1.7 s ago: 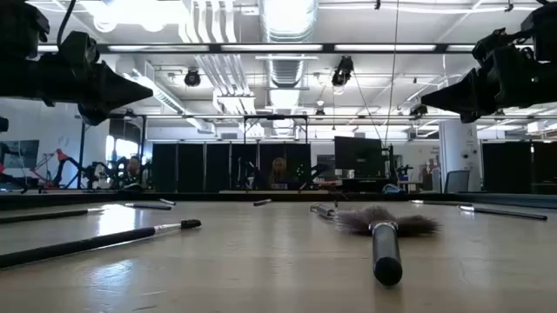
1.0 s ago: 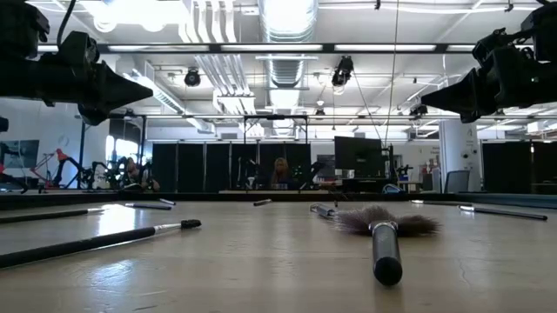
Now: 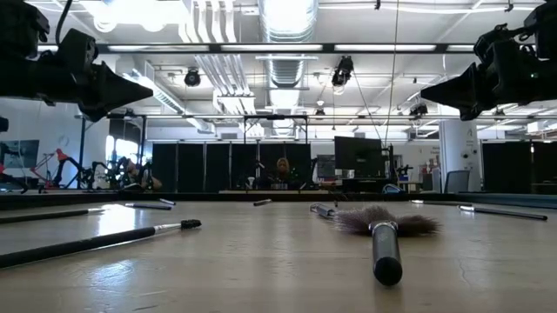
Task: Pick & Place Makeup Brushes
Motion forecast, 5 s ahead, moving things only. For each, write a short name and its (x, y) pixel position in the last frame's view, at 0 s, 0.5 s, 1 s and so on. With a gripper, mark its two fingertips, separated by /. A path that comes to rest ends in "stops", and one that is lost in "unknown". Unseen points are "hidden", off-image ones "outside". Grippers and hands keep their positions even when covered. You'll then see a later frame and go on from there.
thin black fine-tipped makeup brush: (49, 216) (49, 216) (49, 216) (49, 216) (49, 216) (60, 210) (87, 197) (115, 184) (168, 167) (220, 175) (184, 209)
robot's left gripper: (152, 102)/(152, 102) (154, 89)/(154, 89) (173, 70)/(173, 70) (161, 117)/(161, 116) (99, 166)/(112, 166) (95, 200)/(109, 199) (83, 216)/(86, 216) (140, 179)/(140, 179) (222, 103)/(222, 103) (200, 15)/(200, 15) (151, 122)/(152, 122)
robot's right gripper: (422, 94)/(422, 94) (422, 93)/(422, 93) (421, 86)/(421, 86) (421, 85)/(421, 85) (420, 94)/(420, 94) (421, 99)/(421, 99) (421, 99)/(421, 99) (421, 99)/(421, 99) (421, 99)/(421, 99) (421, 101)/(421, 101) (420, 105)/(420, 105)

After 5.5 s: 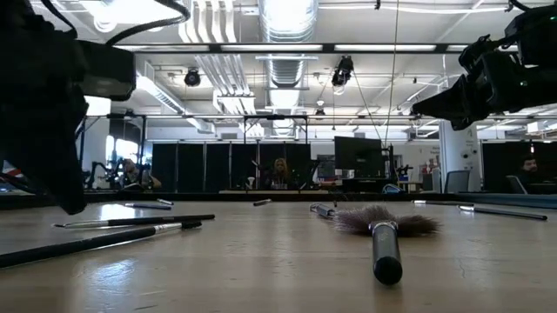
thin black fine-tipped makeup brush: (134, 222) (132, 222) (178, 195) (265, 181) (292, 166) (292, 168) (294, 169) (291, 148) (298, 43) (294, 1) hidden
robot's left gripper: (71, 206)/(74, 206) (60, 234)/(61, 239) (122, 200)/(122, 200) (215, 183)/(215, 183) (239, 167)/(239, 167) (240, 166)/(240, 166) (243, 164)/(243, 164) (239, 127)/(241, 127) (235, 47)/(239, 37) outside outside
robot's right gripper: (413, 109)/(413, 109) (411, 109)/(411, 109) (411, 106)/(411, 106) (407, 121)/(405, 124) (371, 132)/(363, 138) (343, 159)/(333, 165) (335, 177)/(328, 180) (334, 162)/(333, 162) (316, 69)/(316, 69) (295, 11)/(295, 11) (293, 6)/(293, 6)

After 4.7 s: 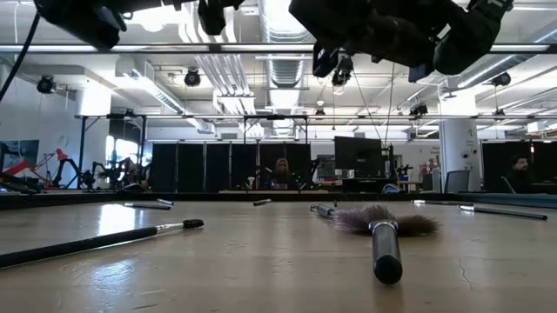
robot's left gripper: outside outside outside outside outside outside outside outside outside (162, 15)/(162, 15) (200, 88)/(200, 88)
robot's right gripper: (293, 7)/(293, 7) (293, 14)/(291, 19) (313, 60)/(310, 65) (315, 69)/(315, 69) (312, 71)/(312, 71) (310, 66)/(310, 66) (309, 64)/(309, 64) (308, 61)/(308, 61) (308, 61)/(308, 61) (306, 53)/(306, 53) (311, 84)/(311, 84)

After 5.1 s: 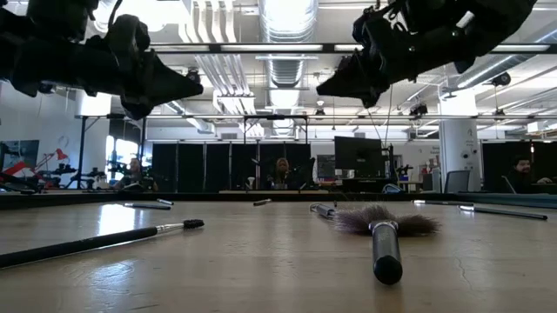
black makeup brush with silver ferrule: (503, 213) (503, 213) (503, 213) (503, 213) (484, 201) (411, 155) (353, 92) (326, 52) (305, 43) (275, 47) (174, 57)
robot's left gripper: (201, 88)/(201, 88) (204, 105)/(204, 105) (206, 107)/(206, 107) (206, 107)/(206, 107) (205, 109)/(205, 109) (217, 91)/(217, 91) (277, 57)/(280, 45) (310, 27)/(313, 12) (321, 11)/(322, 4) (299, 12)/(299, 11) (203, 14)/(203, 13)
robot's right gripper: (319, 91)/(319, 91) (366, 138)/(368, 139) (449, 186)/(462, 187) (456, 208)/(466, 209) (459, 208)/(459, 208) (383, 136)/(383, 136) (332, 42)/(332, 42) (318, 2)/(318, 2) outside outside/(322, 1) (338, 32)/(338, 32)

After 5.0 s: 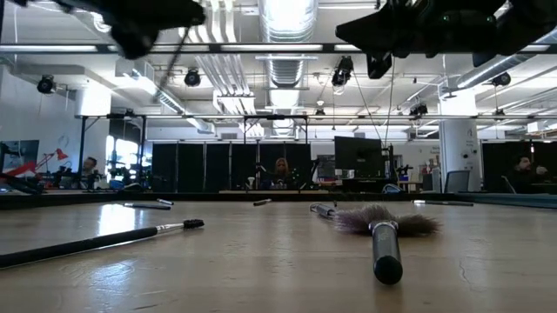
robot's left gripper: (203, 14)/(203, 13) outside outside outside outside outside (105, 65)/(106, 61) (168, 139)/(168, 139) (159, 170)/(162, 170) (155, 186)/(164, 186) (149, 199)/(157, 199)
robot's right gripper: (338, 32)/(338, 32) (335, 32)/(335, 32) (334, 33)/(334, 33) (334, 34)/(334, 34) (333, 33)/(333, 33) (333, 33)/(333, 33) (346, 85)/(346, 85) (371, 114)/(371, 114) (372, 104)/(372, 104) stops

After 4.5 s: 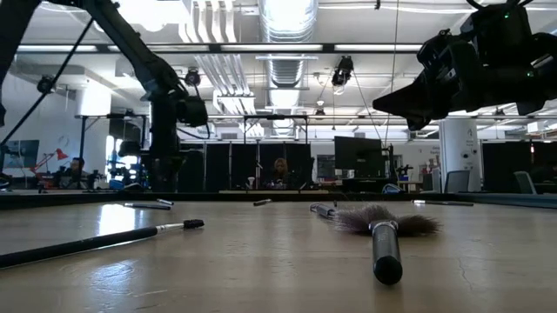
slim black makeup brush: (166, 202) (158, 200) (149, 197) (203, 159) (264, 83) (295, 53) (305, 43) (312, 27) (314, 21) (314, 21) hidden
robot's left gripper: (156, 185)/(165, 185) (149, 198)/(157, 199) (158, 189)/(158, 189) (210, 141)/(210, 141) (259, 51)/(259, 51) (295, 12)/(295, 12) (295, 10)/(295, 10) (296, 21)/(300, 10) outside outside outside
robot's right gripper: (372, 105)/(372, 105) (373, 104)/(373, 105) (373, 104)/(373, 104) (373, 105)/(373, 105) (352, 85)/(350, 89) (297, 65)/(295, 78) (290, 64)/(290, 65) (300, 45)/(300, 45) (301, 40)/(301, 41) (301, 39)/(301, 40) (329, 61)/(327, 67)

